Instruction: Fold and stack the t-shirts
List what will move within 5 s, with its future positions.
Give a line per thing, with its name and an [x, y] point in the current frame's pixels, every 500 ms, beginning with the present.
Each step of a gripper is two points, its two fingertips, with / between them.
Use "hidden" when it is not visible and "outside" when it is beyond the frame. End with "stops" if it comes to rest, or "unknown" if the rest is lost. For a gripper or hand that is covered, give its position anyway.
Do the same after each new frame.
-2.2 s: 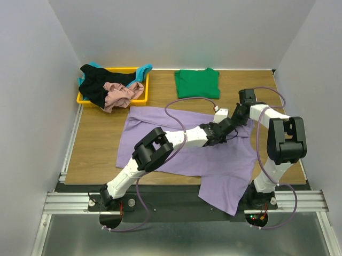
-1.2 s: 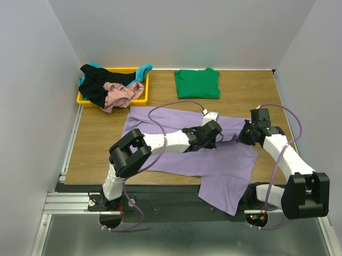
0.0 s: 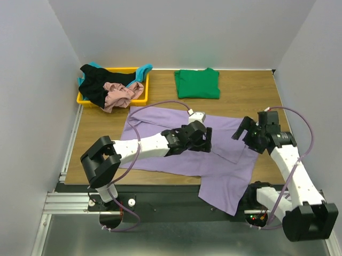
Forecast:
purple t-shirt: [191, 150] [191, 150] [205, 142] [209, 137] [211, 133] [211, 133] [211, 133] [211, 133] [211, 133] [211, 132] [209, 130]
robot's left gripper: [194, 143]/[211, 145] [155, 115]/[171, 110] [145, 114]/[160, 109] [152, 110]/[166, 106] [153, 102]/[167, 98] [154, 97]/[171, 93] [139, 158]/[155, 151] [144, 161]/[153, 156] [148, 155]/[148, 155] [148, 154]/[148, 154] [148, 152]/[148, 152]
robot's right gripper: [231, 137]/[247, 146] [228, 125]/[242, 133] [238, 113]/[253, 120] [243, 107]/[259, 110] [243, 105]/[259, 106] [246, 102]/[263, 108] [240, 141]/[253, 153] [238, 151]/[247, 167] [237, 157]/[245, 174] [235, 166]/[243, 179] [239, 169]/[239, 169]

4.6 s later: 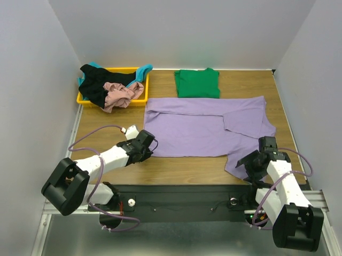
purple t-shirt: [211, 132] [209, 129] [208, 126] [208, 121] [208, 118] stops
robot's left gripper: [148, 154]/[148, 154] [148, 152]/[148, 152] [149, 143]/[149, 143] [150, 129]/[150, 129] [149, 121]/[149, 121] [140, 122]/[154, 113] [136, 124]/[150, 115] [134, 131]/[149, 122] [135, 132]/[149, 122] [148, 125]/[163, 117] [153, 129]/[167, 122]
robot's right gripper: [236, 167]/[242, 178] [241, 166]/[241, 166] [247, 140]/[247, 140] [249, 122]/[249, 122] [249, 111]/[249, 111] [241, 99]/[250, 110] [233, 108]/[245, 119] [231, 108]/[242, 119] [234, 97]/[246, 106] [234, 101]/[246, 109] [228, 103]/[239, 113]

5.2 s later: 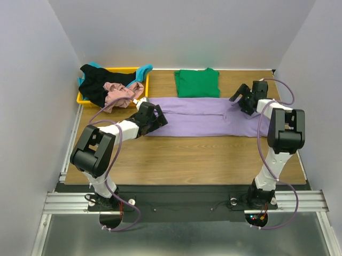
purple t-shirt: [207, 117] [207, 116] [207, 116] [207, 117] [207, 117] [207, 117] [205, 116] [204, 118] [207, 126] [209, 128] [209, 128]
robot's left gripper: [152, 128]/[166, 121] [152, 128]/[166, 121] [150, 131]/[164, 124] [148, 133]/[163, 126] [148, 133]/[163, 126] [150, 137]/[166, 131] [152, 120]/[167, 114] [153, 133]/[169, 128] [172, 171]/[189, 171] [136, 145]/[151, 136] [143, 146]/[155, 141]
robot's right gripper: [231, 99]/[242, 109] [238, 83]/[252, 90] [229, 98]/[242, 106] [229, 102]/[242, 110] [239, 88]/[253, 95] [239, 87]/[254, 96] [224, 118]/[237, 127] [225, 111]/[238, 119] [227, 113]/[241, 120] [184, 138]/[200, 134] [167, 181]/[181, 169]

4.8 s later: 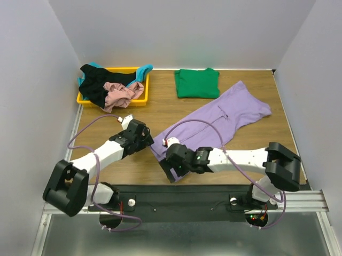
purple t-shirt: [209, 128] [209, 128] [207, 130] [205, 135] [210, 132] [215, 128] stops
robot's left gripper: [137, 148]/[152, 141] [149, 145]/[154, 142] [147, 146]/[147, 146] [141, 147]/[141, 147] [166, 130]/[166, 130] [189, 113]/[189, 113] [200, 111]/[200, 111] [191, 114]/[208, 112] [161, 118]/[178, 114] [150, 136]/[166, 130] [147, 137]/[163, 131]
robot's right gripper: [169, 176]/[183, 165] [168, 182]/[182, 170] [172, 179]/[173, 178] [166, 186]/[166, 185] [188, 160]/[189, 160] [211, 143]/[212, 143] [222, 139]/[222, 140] [220, 138]/[238, 142] [227, 130]/[245, 135] [191, 138]/[207, 138] [206, 117]/[223, 120]

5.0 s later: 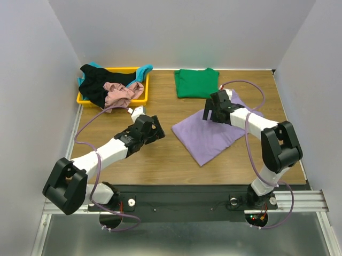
purple t-shirt: [217, 127] [217, 127] [218, 127] [214, 129] [190, 150] [196, 147] [203, 141] [212, 139] stops
robot's left gripper: [147, 137]/[163, 131] [158, 135]/[172, 131] [174, 130]/[180, 128] [172, 136]/[172, 136] [144, 149]/[144, 149] [159, 132]/[159, 132] [189, 112]/[189, 112] [206, 109]/[206, 109] [201, 110]/[217, 108] [159, 103]/[177, 98] [130, 134]/[144, 126]
robot's right gripper: [206, 117]/[223, 120] [179, 144]/[195, 139] [190, 165]/[200, 161] [195, 168]/[195, 168] [170, 189]/[170, 189] [186, 167]/[186, 167] [219, 146]/[219, 146] [238, 139]/[238, 139] [234, 134]/[251, 140] [224, 129]/[241, 136] [216, 139]/[233, 144]

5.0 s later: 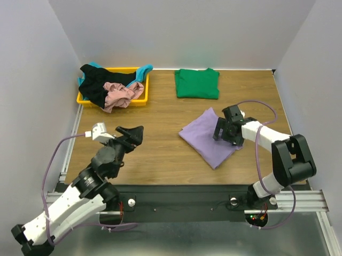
purple t-shirt: [211, 138] [194, 126] [187, 124] [187, 124] [183, 121] [176, 108] [178, 91] [190, 74] [198, 77] stops
robot's left gripper: [129, 134]/[141, 126] [122, 138]/[133, 129] [130, 136]/[144, 127] [131, 135]/[146, 126] [123, 133]/[136, 123] [120, 134]/[132, 122] [118, 134]/[130, 122] [118, 135]/[130, 123] [118, 135]/[130, 123] [119, 135]/[132, 124] [127, 131]/[142, 120]
robot's right gripper: [215, 138]/[232, 143] [198, 120]/[212, 118] [199, 119]/[214, 120] [203, 130]/[214, 133] [201, 123]/[202, 123] [188, 97]/[188, 97] [186, 74]/[187, 74] [201, 59]/[201, 59] [215, 79]/[215, 79] [210, 81]/[225, 87] [224, 87]/[240, 96]

